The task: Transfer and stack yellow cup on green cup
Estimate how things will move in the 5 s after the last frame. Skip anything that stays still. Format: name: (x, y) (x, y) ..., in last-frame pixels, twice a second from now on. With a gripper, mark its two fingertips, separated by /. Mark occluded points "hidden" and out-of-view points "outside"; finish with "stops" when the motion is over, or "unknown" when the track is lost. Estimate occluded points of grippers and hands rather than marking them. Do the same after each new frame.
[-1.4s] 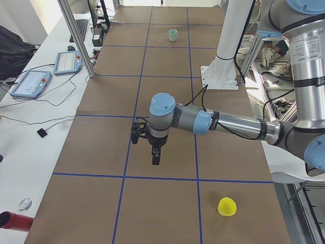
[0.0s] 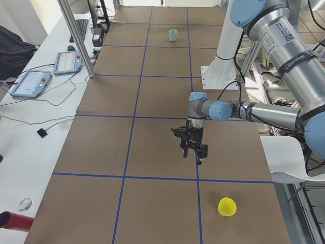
yellow cup: (227, 207) (227, 207) (227, 207) (227, 207) (227, 207) (227, 208) (228, 209) (229, 210) (230, 212) (231, 215) (215, 207)
robot's left gripper: (207, 170)/(193, 164) (220, 173)/(203, 172) (224, 182)/(207, 183) (226, 191)/(209, 192) (232, 195)/(214, 198) (237, 199)/(219, 203) (238, 203)/(220, 207) (238, 209)/(220, 213) (237, 215)/(221, 218) (239, 220)/(225, 223) (236, 221)/(221, 223)

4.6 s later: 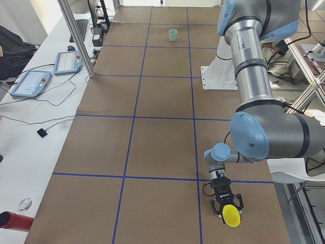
yellow cup: (231, 215) (211, 206) (184, 190) (141, 162) (131, 125) (122, 88) (136, 75) (149, 62) (155, 59) (159, 57) (159, 59)
robot's left gripper: (240, 221)/(225, 224) (231, 219)/(216, 220) (186, 196)/(172, 195) (141, 163)/(130, 160) (121, 124)/(115, 119) (123, 91)/(122, 84) (131, 79)/(133, 72) (148, 67)/(152, 60) (156, 64)/(161, 58) (157, 59)/(163, 54) (158, 61)/(165, 56)
robot's right gripper: (162, 4)/(161, 1) (162, 4)/(162, 1) (162, 5)/(162, 1) (162, 5)/(161, 2) (161, 5)/(161, 2) (159, 4)/(158, 0) (154, 3)/outside (151, 11)/(149, 8) (147, 23)/(144, 21) (149, 30)/(145, 28) (150, 34)/(147, 32)

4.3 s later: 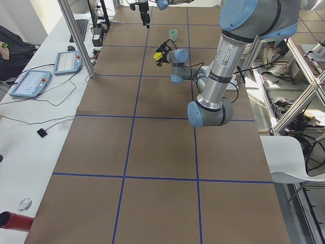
robot's right gripper: (148, 28)/(145, 26) (149, 33)/(146, 31) (151, 36)/(148, 34) (152, 38)/(149, 37) (151, 41)/(148, 39) (150, 48)/(148, 46) (150, 49)/(149, 48) (153, 52)/(152, 51) (156, 54)/(155, 53) (158, 55)/(157, 54) (160, 55)/(159, 55)

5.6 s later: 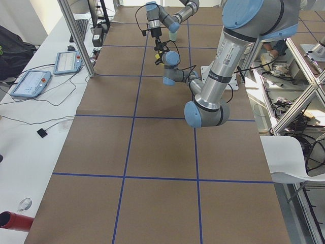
yellow cup: (159, 57) (159, 57) (159, 56) (159, 56) (160, 55) (160, 55) (160, 55) (159, 53) (154, 45) (150, 38) (149, 31)
robot's left gripper: (158, 61)/(165, 56) (157, 61)/(165, 56) (158, 59)/(165, 55) (158, 59)/(165, 55) (158, 59)/(165, 55) (157, 60)/(166, 54) (157, 60)/(167, 54) (157, 60)/(167, 54) (157, 61)/(167, 55) (152, 64)/(161, 58) (143, 65)/(152, 58)
robot's right gripper: (161, 55)/(160, 55) (161, 55)/(160, 55) (161, 56)/(161, 55) (161, 56)/(161, 55) (161, 55)/(161, 55) (161, 54)/(161, 54) (161, 54)/(161, 54) (159, 53)/(159, 53) (153, 48)/(153, 48) (143, 37)/(143, 37) (148, 28)/(148, 28)

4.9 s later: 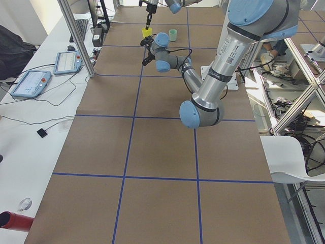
yellow cup: (147, 33) (157, 27) (163, 25) (168, 25) (169, 26) stops
robot's left gripper: (145, 65)/(154, 58) (140, 66)/(149, 59) stops
robot's right gripper: (146, 30)/(146, 30) (155, 23)/(155, 23) (162, 20)/(162, 20) (167, 21)/(167, 21) (168, 22)/(168, 22) stops

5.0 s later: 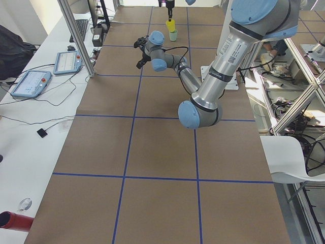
yellow cup: (171, 26) (171, 27) (173, 30) (174, 33) stops
robot's left gripper: (139, 68)/(148, 61) (139, 68)/(148, 61) (139, 68)/(148, 61) (139, 68)/(148, 61) (135, 72)/(143, 64) (118, 95)/(129, 87) (110, 128)/(122, 117) (121, 160)/(132, 146) (130, 174)/(141, 159) (149, 174)/(156, 157) (153, 170)/(158, 153)
robot's right gripper: (170, 22)/(170, 22) (170, 23)/(170, 22) (171, 23)/(171, 23) (171, 25)/(170, 22) (171, 25)/(170, 19) (169, 20)/(168, 15) (168, 12)/(166, 7) (167, 7)/(166, 3) (167, 5)/(166, 1) (165, 4)/(165, 1) (164, 4)/(164, 1)

